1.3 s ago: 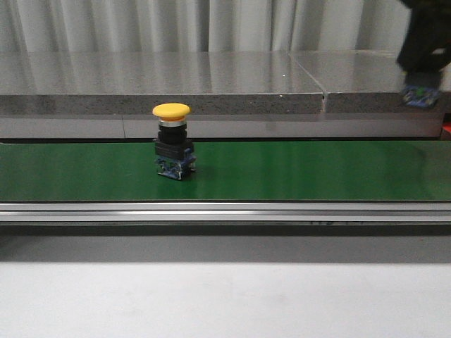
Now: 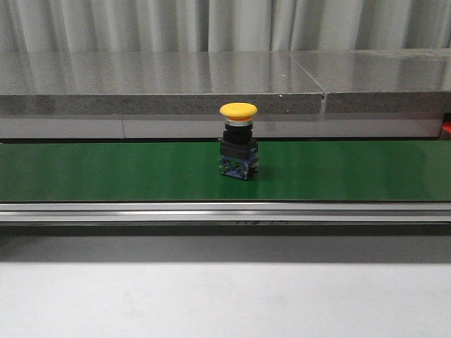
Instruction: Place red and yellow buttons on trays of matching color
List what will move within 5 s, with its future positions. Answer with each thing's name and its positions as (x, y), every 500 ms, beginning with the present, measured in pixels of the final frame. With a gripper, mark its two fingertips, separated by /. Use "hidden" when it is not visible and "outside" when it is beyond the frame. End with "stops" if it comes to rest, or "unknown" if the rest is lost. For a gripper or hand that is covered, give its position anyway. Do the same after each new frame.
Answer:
yellow push button: (239, 142) (264, 141) (290, 141) (315, 141) (343, 140) (371, 140) (393, 140) hidden hidden hidden hidden
robot's right gripper: outside outside outside outside outside (413, 116)/outside (382, 131)/(413, 128) (425, 109)/(450, 109) outside outside outside

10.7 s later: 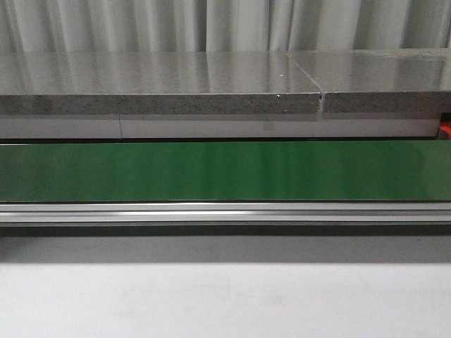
red push button: hidden hidden hidden hidden hidden hidden hidden (4, 139) (18, 136) (40, 136) (65, 136)

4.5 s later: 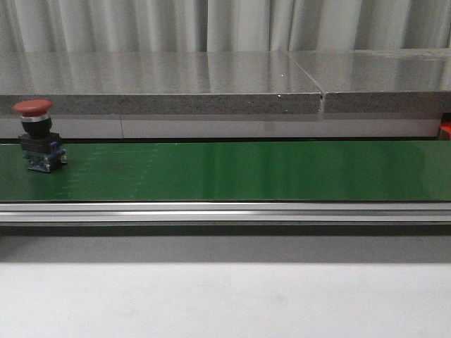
red push button: (40, 136) (65, 136) (89, 135) (113, 135) (138, 135) (162, 134) (185, 134) (210, 134) (234, 134) (258, 134) (283, 134)

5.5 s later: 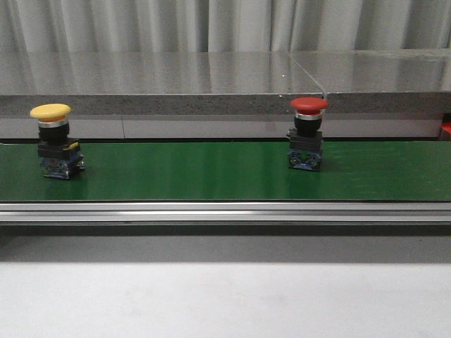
red push button: (307, 134) (333, 134) (358, 134) hidden hidden hidden hidden hidden hidden hidden hidden
yellow push button: (57, 142) (83, 142) (109, 141) (134, 141) (160, 141) (186, 141) (214, 140) (240, 140) (264, 140) (287, 140) (309, 140)
robot's right gripper: outside outside (434, 103)/outside (391, 120)/(437, 118) (397, 124)/(421, 124) outside outside outside outside outside outside

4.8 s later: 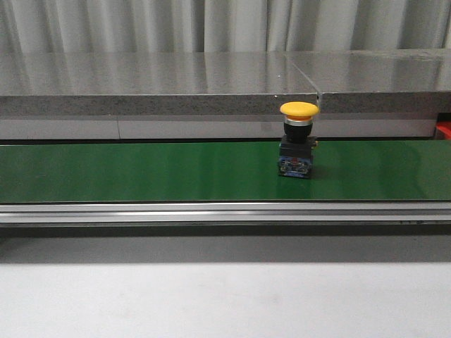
yellow push button: (297, 140) (327, 139) (357, 139) (385, 139) (412, 139) (435, 139) (445, 126) hidden hidden hidden hidden
robot's right gripper: outside outside outside outside (447, 119)/outside (428, 139)/outside (437, 133)/outside outside outside outside outside

